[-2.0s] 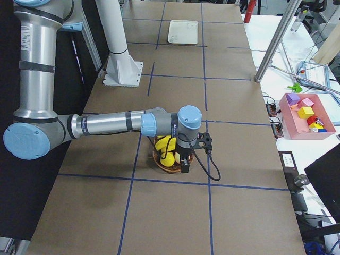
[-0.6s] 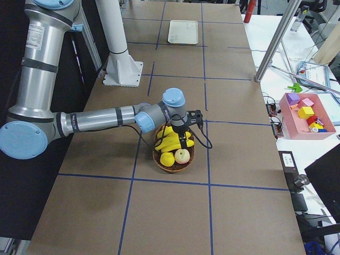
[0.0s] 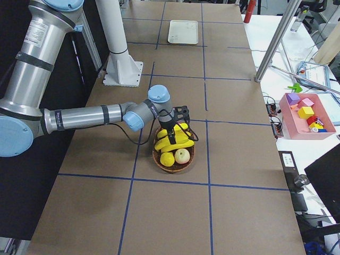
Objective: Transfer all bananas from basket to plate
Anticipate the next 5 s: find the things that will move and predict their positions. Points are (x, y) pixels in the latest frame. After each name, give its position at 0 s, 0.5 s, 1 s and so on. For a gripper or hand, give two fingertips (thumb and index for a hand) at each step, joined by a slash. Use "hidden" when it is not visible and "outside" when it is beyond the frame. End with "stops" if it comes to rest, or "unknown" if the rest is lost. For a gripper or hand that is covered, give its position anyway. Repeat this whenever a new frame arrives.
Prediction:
yellow banana: (171, 141) (171, 141) (172, 140) (173, 140) (174, 139) (182, 132) (196, 117) (211, 102) (210, 82) (208, 65) (204, 54)
robot's left gripper: outside/(188, 3) outside/(188, 3) outside/(188, 3) outside/(188, 3) outside/(188, 3) outside/(189, 4) (199, 0)/(195, 5) (203, 8)/(200, 12) (203, 22)/(201, 25) (203, 32)/(204, 34) (204, 37)/(207, 37)
robot's right gripper: (172, 129)/(175, 143) (168, 134)/(171, 146) (166, 139)/(169, 149) (166, 142)/(168, 147) (167, 141)/(169, 146) (178, 133)/(181, 138) (196, 117)/(200, 121) (206, 101)/(208, 106) (206, 82)/(207, 87) (201, 64)/(202, 69) (197, 53)/(198, 58)

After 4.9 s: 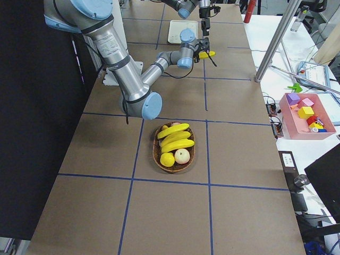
yellow banana: (205, 55) (202, 49) (202, 47) (202, 45) (201, 44) (200, 43) (200, 34) (197, 23) (189, 22) stops
human hand: outside outside outside outside outside (318, 120)/(311, 116) (321, 119)/(315, 117) (323, 119)/(318, 119) (320, 127)/(314, 126) stops
robot's left gripper: (204, 37)/(207, 36) (204, 44)/(209, 43) (203, 47)/(207, 46) (203, 49)/(205, 49) (203, 49)/(205, 48) (203, 48)/(205, 47) (206, 35)/(208, 35) (201, 22)/(202, 22) (193, 22)/(194, 23) (191, 21)/(193, 22) (194, 16)/(198, 18)
robot's right gripper: (198, 55)/(198, 60) (195, 49)/(195, 54) (194, 47)/(195, 51) (194, 46)/(195, 51) (194, 45)/(195, 52) (196, 41)/(197, 54) (202, 51)/(203, 63) (206, 71)/(207, 83) (208, 80)/(211, 92) (207, 79)/(210, 90) (200, 82)/(203, 94)

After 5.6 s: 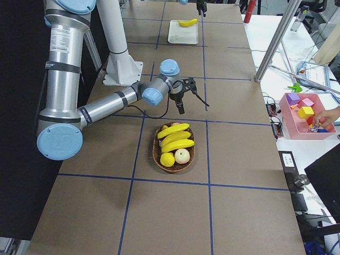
yellow banana: (173, 130) (173, 130) (173, 130) (173, 130) (173, 130) (173, 130) (174, 129) (175, 125) (179, 113) (192, 94) (205, 74)
human hand: (319, 127)/(313, 126) (317, 127)/(311, 127) stops
robot's left gripper: (199, 15)/(203, 17) (199, 16)/(203, 17) (199, 16)/(203, 18) (199, 16)/(204, 18) (199, 16)/(204, 18) (199, 16)/(203, 18) (199, 16)/(203, 18) (199, 16)/(203, 18) (200, 16)/(204, 18) (201, 22)/(204, 23) (206, 27)/(208, 28)
robot's right gripper: (178, 100)/(182, 113) (169, 112)/(172, 126) (165, 119)/(168, 131) (164, 116)/(168, 128) (162, 122)/(166, 133) (164, 127)/(167, 137) (165, 127)/(168, 135) (166, 127)/(167, 132) (171, 114)/(172, 119) (190, 95)/(191, 100) (200, 74)/(201, 79)

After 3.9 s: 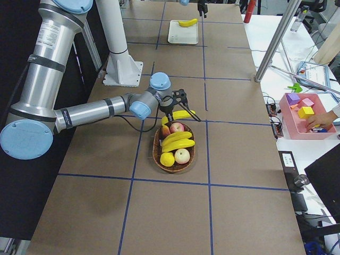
yellow banana: (178, 115) (191, 96) (204, 77) (210, 62) (209, 51) (207, 45) (206, 43) (206, 43) (206, 42) (204, 40) (201, 35)
robot's left gripper: (200, 16)/(204, 18) (201, 21)/(204, 22) (206, 26)/(207, 27) (208, 33)/(211, 32) (207, 41)/(211, 38) (203, 45)/(207, 41) (204, 47)/(207, 44) (205, 47)/(207, 45) (205, 46)/(207, 45) (207, 44)/(209, 43) (204, 38)/(205, 38)
robot's right gripper: (169, 116)/(171, 121) (187, 97)/(189, 102) (200, 76)/(201, 81) (201, 59)/(202, 63) (202, 48)/(202, 53) (198, 44)/(199, 49) (197, 43)/(198, 47) (197, 42)/(197, 47) (197, 38)/(198, 48) (200, 44)/(201, 57) (206, 61)/(207, 74)

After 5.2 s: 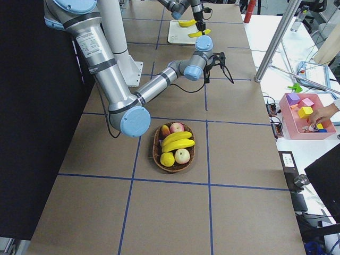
yellow banana: (199, 33) (195, 32) (190, 30) stops
yellow banana: (176, 138) (176, 138) (176, 138) (176, 138) (176, 138) (176, 138) (176, 138) (176, 138) (174, 137) (174, 133) (181, 120)
human hand: (314, 126)/(309, 125) (315, 126)/(310, 124) (315, 125)/(310, 124) (315, 123)/(310, 121) (313, 120)/(309, 118) stops
robot's left gripper: (201, 35)/(203, 35) (193, 30)/(194, 31) (189, 25)/(191, 27) (193, 18)/(195, 21) (196, 18)/(198, 20) stops
robot's right gripper: (207, 68)/(207, 81) (204, 83)/(206, 94) (199, 88)/(201, 100) (191, 102)/(194, 114) (182, 117)/(187, 129) (176, 125)/(182, 133) (172, 131)/(179, 139) (171, 132)/(177, 139) (168, 134)/(173, 140) (168, 134)/(172, 138) (174, 120)/(178, 124)

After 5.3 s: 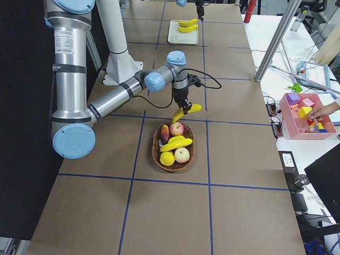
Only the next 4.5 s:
yellow banana: (186, 111) (191, 93) (196, 76) (197, 65) (198, 58) (199, 52) (199, 50) (199, 48) stops
human hand: (313, 119)/(308, 117) (313, 119)/(308, 118) (313, 120)/(308, 118) (314, 120)/(308, 119) (314, 121)/(308, 120) (313, 121)/(308, 121) (313, 125)/(307, 124) (311, 124)/(305, 124) (308, 120)/(301, 120) (305, 115)/(298, 117)
robot's left gripper: (198, 19)/(201, 21) (201, 22)/(203, 24) (202, 30)/(204, 30) (203, 34)/(206, 34) (202, 42)/(206, 42) (200, 48)/(203, 48) (199, 50)/(202, 49) (199, 51)/(201, 51) (199, 52)/(201, 52) (201, 50)/(203, 50)
robot's right gripper: (182, 110)/(186, 113) (192, 90)/(195, 94) (190, 74)/(192, 79) (192, 64)/(193, 69) (193, 55)/(194, 60) (193, 50)/(194, 55) (193, 48)/(194, 53) (193, 47)/(194, 52) (193, 45)/(194, 52) (193, 41)/(195, 53)

